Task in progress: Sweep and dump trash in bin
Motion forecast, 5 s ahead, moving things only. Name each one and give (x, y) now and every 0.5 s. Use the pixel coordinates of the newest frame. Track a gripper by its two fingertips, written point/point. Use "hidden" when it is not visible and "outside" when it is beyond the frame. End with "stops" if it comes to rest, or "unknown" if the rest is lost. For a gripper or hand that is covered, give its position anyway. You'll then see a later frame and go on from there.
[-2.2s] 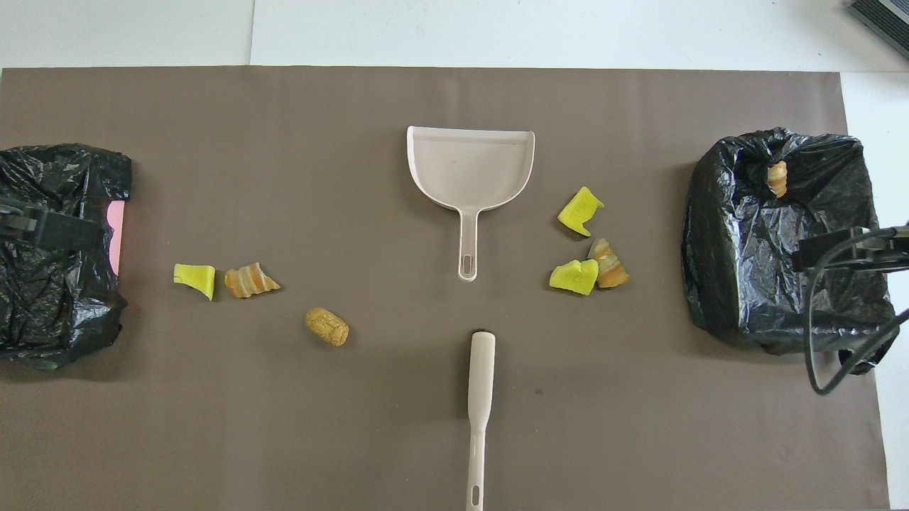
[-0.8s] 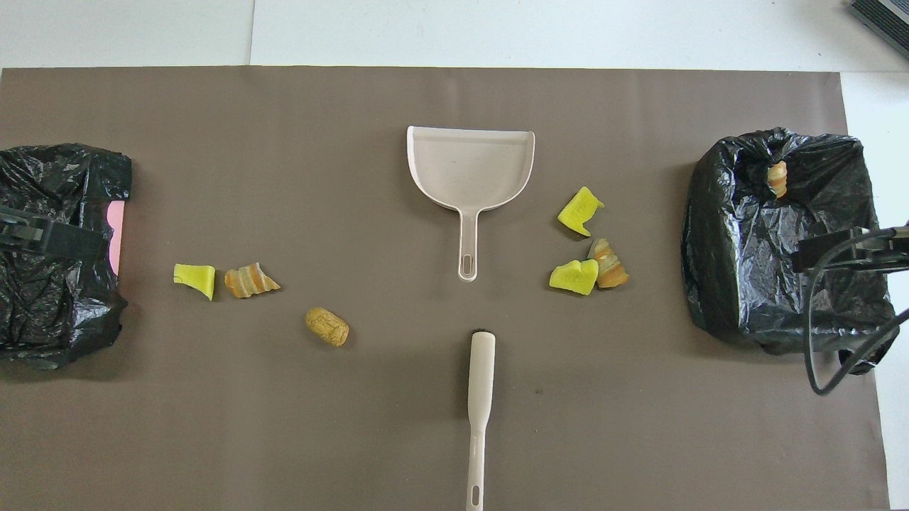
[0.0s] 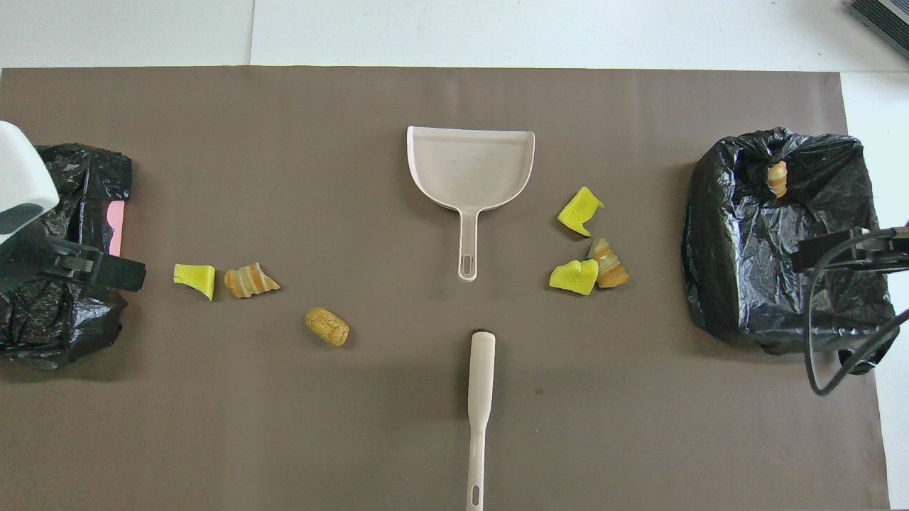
beige dustpan: (470, 185) (470, 185) (470, 185) (470, 185) (470, 185) (470, 185) (470, 185) (475, 173) (499, 167) (532, 195) (492, 272)
beige hand brush: (480, 420) (480, 420) (480, 420) (480, 420) (480, 420) (480, 420) (479, 420) (472, 420) (428, 395) (342, 340) (240, 281)
robot's left gripper: (127, 276)/(41, 259) (260, 339)/(179, 324) (379, 389)/(309, 376) (461, 434)/(399, 424) (491, 446)/(435, 438) (487, 443)/(434, 434) (491, 445)/(441, 436) (478, 447)/(464, 444) (438, 441)/(423, 439) (348, 360)/(331, 363) (242, 303)/(224, 306)
robot's right gripper: (880, 261)/(798, 261) (881, 266)/(799, 266) (808, 259)/(736, 263) (657, 236)/(599, 244) (541, 231)/(486, 231) (497, 240)/(445, 242) (483, 241)/(456, 242) (489, 237)/(472, 239) (552, 210)/(535, 218) (618, 243)/(605, 258) (581, 285)/(577, 305)

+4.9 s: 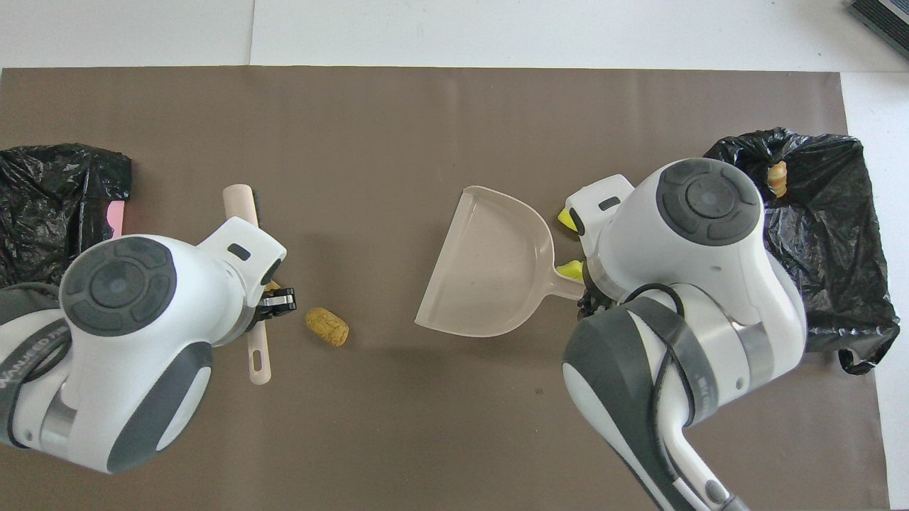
beige dustpan: (497, 265) (448, 321) (421, 340) (410, 335) (409, 335) (409, 335) (409, 335) (411, 330) (468, 292) (589, 227) (736, 190)
beige hand brush: (249, 284) (170, 262) (151, 286) (192, 297) (283, 327) (330, 350) (314, 340) (308, 326) (333, 328) (379, 387) (408, 431)
yellow-green sponge wedge: hidden (196, 280) (181, 286) (221, 293) (320, 300) (377, 311) (375, 328) (376, 327) (430, 290) (548, 224) (691, 189)
striped croissant piece: (251, 281) (251, 281) (251, 281) (254, 281) (328, 276) (365, 282) (382, 292) (389, 290) (447, 251) (571, 184) (718, 146)
brown oval nugget: (327, 326) (327, 326) (327, 326) (327, 326) (338, 326) (383, 347) (393, 369) (394, 367) (448, 331) (561, 270) (706, 235)
robot's left gripper: (255, 307)/(237, 311) (178, 285)/(161, 288) (156, 308)/(140, 311) (193, 321)/(177, 322) (281, 349)/(266, 347) (335, 376)/(320, 373) (323, 369)/(306, 367) (304, 348)/(288, 346) (336, 347)/(319, 347) (390, 411)/(375, 412) (419, 455)/(404, 456)
robot's right gripper: (587, 284)/(582, 303) (528, 319)/(527, 338) (498, 336)/(497, 355) (486, 341)/(483, 359) (486, 342)/(483, 359) (486, 342)/(483, 359) (486, 342)/(483, 359) (486, 341)/(483, 359) (543, 309)/(538, 327) (679, 249)/(672, 268) (837, 225)/(829, 243)

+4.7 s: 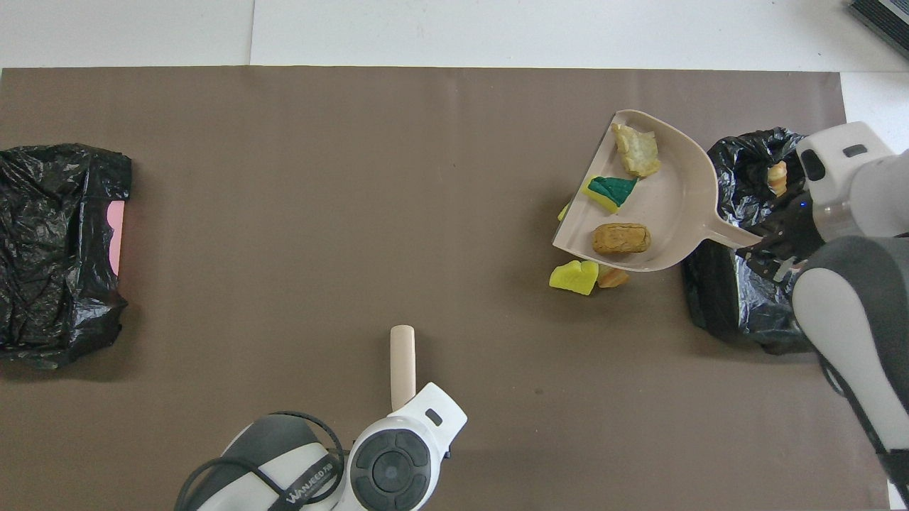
beige dustpan: (652, 194) (807, 186) (842, 218) (855, 231) (857, 233) (849, 227) (795, 221) (673, 210) (539, 205) (461, 202) (431, 204)
beige hand brush: (403, 423) (412, 438) (417, 446) (423, 451) stops
yellow-green sponge wedge: (609, 192) (760, 187) (786, 226) (777, 237) (758, 236) (758, 237) (758, 237) hidden (758, 237) stops
striped croissant piece: (636, 150) (786, 142) (797, 176) (794, 194) (782, 200) (761, 194) (750, 190) hidden (750, 190) stops
brown oval nugget: (621, 238) (777, 232) (809, 263) (789, 271) (756, 269) (756, 270) (756, 271) hidden hidden (756, 271) (756, 271)
robot's left gripper: (411, 444)/(396, 445) (418, 462)/(403, 463) (426, 479)/(410, 480) (433, 478)/(401, 480) (430, 420)/(372, 417) (347, 329)/(274, 315) (237, 272)/(149, 252) (180, 238)/(87, 221) (132, 231)/(37, 219) (79, 232)/outside (68, 232)/outside
robot's right gripper: (751, 232)/(743, 251) outside outside outside outside outside outside (784, 224)/(776, 247) (613, 273)/(597, 288) (487, 277)/(468, 282) (433, 271)/(415, 271)

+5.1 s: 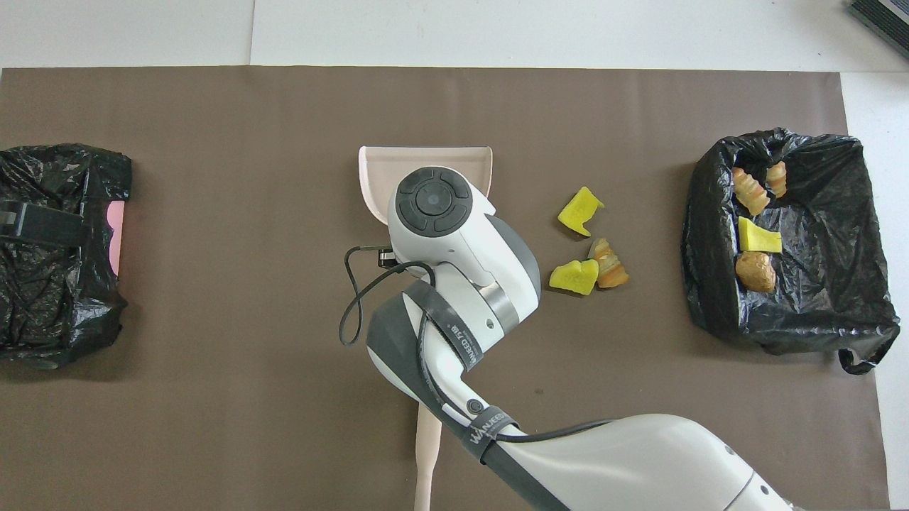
beige dustpan: (426, 204) (427, 213) (428, 213) (428, 213) (428, 213) (428, 213) (428, 213) (428, 209) (427, 203) (423, 213) (440, 250)
beige hand brush: (428, 453) (428, 453) (428, 453) (428, 453) (428, 453) (428, 453) (428, 453) (438, 445) (496, 409) (600, 349) (665, 281)
robot's left gripper: (67, 233)/outside (67, 234)/outside (78, 227)/outside (123, 201)/(33, 186) (265, 177)/(193, 160) (396, 219)/(338, 209) (449, 274)/(397, 266) (433, 270)/(408, 267) (416, 253)/(398, 251) (376, 271)/(361, 260) (370, 282)/(363, 265)
robot's right gripper: (432, 268)/(414, 268) (433, 273)/(416, 272) (453, 274)/(405, 276) (488, 329)/(425, 334) (461, 451)/(403, 457) (454, 495)/(398, 497) outside (434, 505)/(419, 505) (504, 467)/(488, 468) (610, 397)/(594, 399) (688, 318)/(672, 322)

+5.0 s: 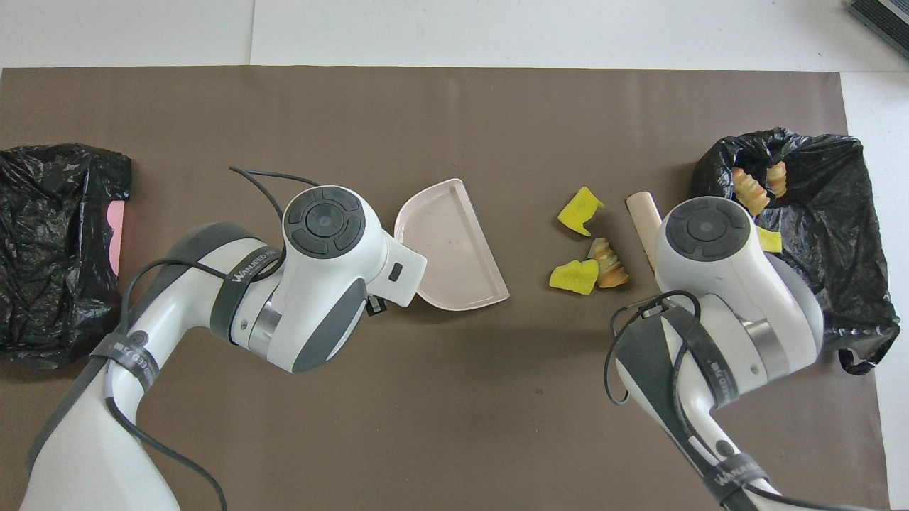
beige dustpan: (440, 251) (453, 276) (446, 285) (438, 288) (441, 282) (443, 277) (443, 277) (442, 277) (442, 277) (442, 277) (427, 270)
beige hand brush: (668, 278) (644, 288) (569, 312) (523, 317) (546, 288) (574, 260) (577, 241) (508, 301) (498, 305) (528, 312) hidden
notched yellow sponge piece: (579, 210) (579, 210) (556, 215) (547, 217) (547, 217) (547, 217) (546, 218) (477, 271) (467, 275) (473, 271) (463, 263)
yellow sponge chunk: (574, 277) (574, 277) (507, 295) (441, 307) (439, 310) (438, 312) (437, 312) (435, 314) (435, 314) (436, 314) (424, 304)
striped croissant piece: (608, 265) (608, 265) (539, 282) (476, 293) (463, 287) (453, 282) (453, 283) (447, 284) (438, 281) (439, 275) (429, 267)
robot's left gripper: (369, 283)/(363, 266) (378, 302)/(374, 284) (372, 313)/(368, 296) (367, 315)/(363, 297) (368, 316)/(362, 299) (368, 317)/(361, 300) (368, 317)/(361, 301) (367, 318)/(360, 302) (367, 319)/(359, 302) (367, 319)/(359, 302) (356, 311)/(349, 294)
robot's right gripper: (690, 315)/(674, 320) (667, 314)/(653, 319) (583, 348)/(570, 351) (511, 367)/(497, 368) (505, 355)/(492, 356) (599, 294)/(585, 299) (596, 263)/(584, 270) (527, 330)/(515, 336) (516, 343)/(502, 348) (547, 353)/(532, 356) (546, 387)/(529, 389)

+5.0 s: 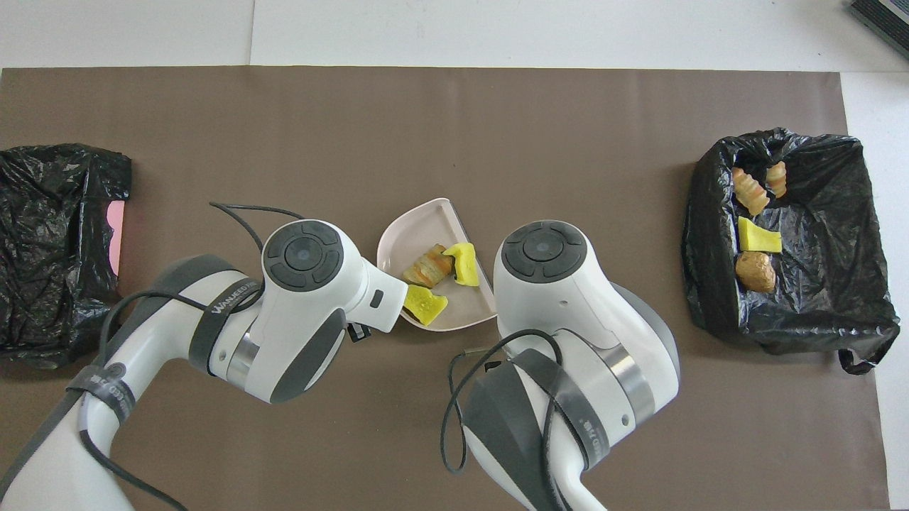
beige dustpan: (426, 270) (310, 228) (123, 179) (13, 198) hidden hidden hidden hidden (108, 170) (265, 164) (368, 169)
beige hand brush: hidden (493, 386) (476, 412) (468, 414) stops
notched yellow sponge piece: (463, 263) (351, 226) (173, 178) (10, 188) hidden (21, 233) (23, 234) (23, 234) (23, 234) hidden (23, 234)
yellow sponge chunk: (423, 304) (302, 266) (130, 228) hidden hidden hidden hidden (15, 290) (17, 290) hidden (17, 290)
striped croissant piece: (429, 267) (316, 228) (133, 186) hidden hidden hidden hidden hidden hidden hidden hidden
robot's left gripper: (354, 309)/(347, 293) (214, 264)/(209, 244) (5, 239)/outside outside outside outside outside outside (7, 223)/outside (216, 236)/(197, 225) (370, 235)/(352, 229)
robot's right gripper: (546, 388)/(529, 390) (504, 434)/(487, 434) (490, 464)/(474, 464) (476, 457)/(461, 457) (482, 452)/(449, 451) (503, 393)/(448, 388) (585, 277)/(525, 278) (673, 228)/(606, 230) (774, 246)/(697, 243) (894, 265)/(807, 258) (903, 271)/(816, 265)

